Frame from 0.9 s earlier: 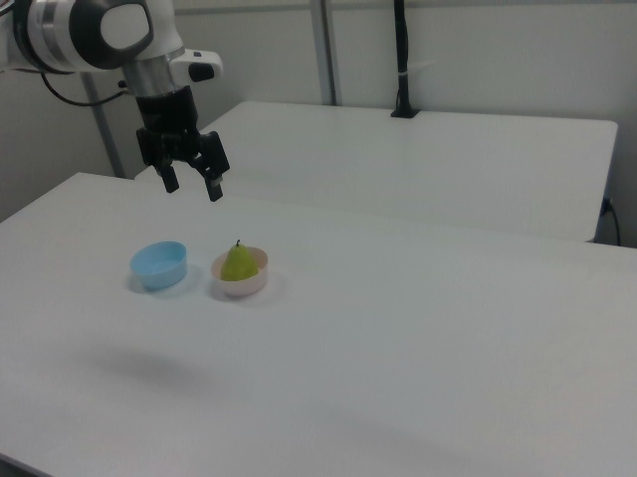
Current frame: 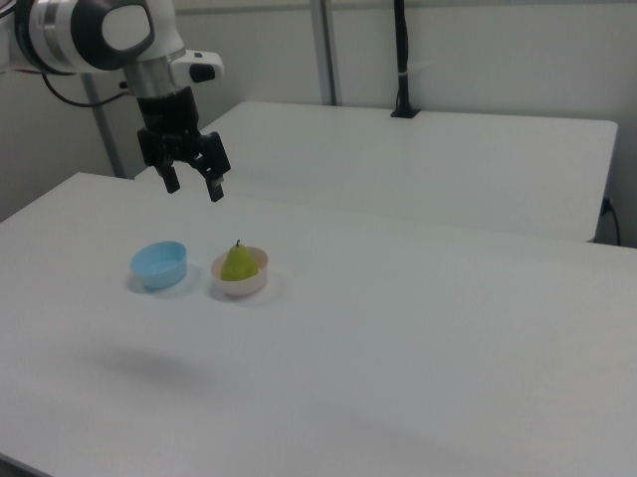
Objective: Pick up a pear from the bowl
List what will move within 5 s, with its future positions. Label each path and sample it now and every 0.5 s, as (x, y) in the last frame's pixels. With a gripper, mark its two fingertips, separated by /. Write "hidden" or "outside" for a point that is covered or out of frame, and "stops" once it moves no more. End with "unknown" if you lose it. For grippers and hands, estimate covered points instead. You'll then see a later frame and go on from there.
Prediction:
green pear: (239, 266) (239, 266) (239, 266) (239, 266) (239, 266) (239, 265) (237, 261) (253, 261) (288, 267) (324, 272) (347, 281)
gripper: (217, 199)/(178, 191) (237, 201)/(197, 195) (236, 225)/(197, 221) (248, 249)/(212, 245) (254, 263)/(221, 259) (252, 272)/(221, 269) (250, 273)/(224, 270) (255, 246)/(229, 243) (285, 240)/(259, 236) (337, 262)/(310, 257) (364, 292)/(336, 288)

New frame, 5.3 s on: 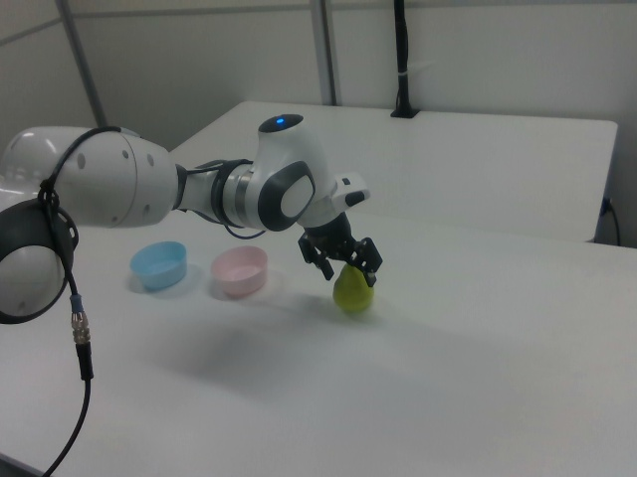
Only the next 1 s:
gripper: (372, 284)/(333, 279) (342, 254)/(303, 251) (262, 208)/(224, 205)

